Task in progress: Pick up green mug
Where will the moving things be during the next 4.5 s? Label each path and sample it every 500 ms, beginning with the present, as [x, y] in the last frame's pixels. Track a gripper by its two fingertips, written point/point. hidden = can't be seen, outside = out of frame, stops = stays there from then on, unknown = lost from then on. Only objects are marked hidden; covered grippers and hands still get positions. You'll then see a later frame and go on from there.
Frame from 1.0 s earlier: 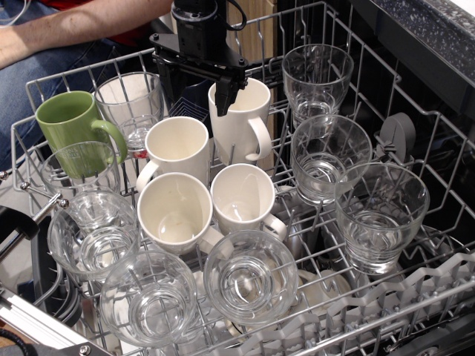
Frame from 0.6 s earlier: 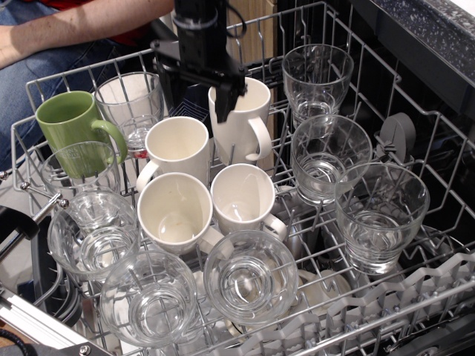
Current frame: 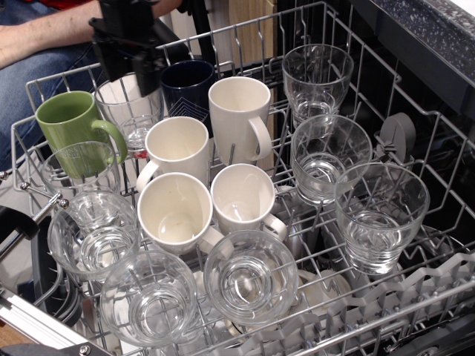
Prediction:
green mug: [76, 134] [76, 134] [76, 134] [76, 134] [76, 134] [78, 135] [79, 136] [75, 129] [72, 122] [61, 99]
black robot gripper: [113, 80]/[146, 95] [87, 71]/[110, 88] [62, 82]/[76, 102] [60, 103]/[72, 123] [68, 119]/[81, 139] [73, 126]/[83, 142] [79, 134]/[85, 144] [78, 127]/[83, 135] [76, 120]/[81, 127] [64, 96]/[68, 103]

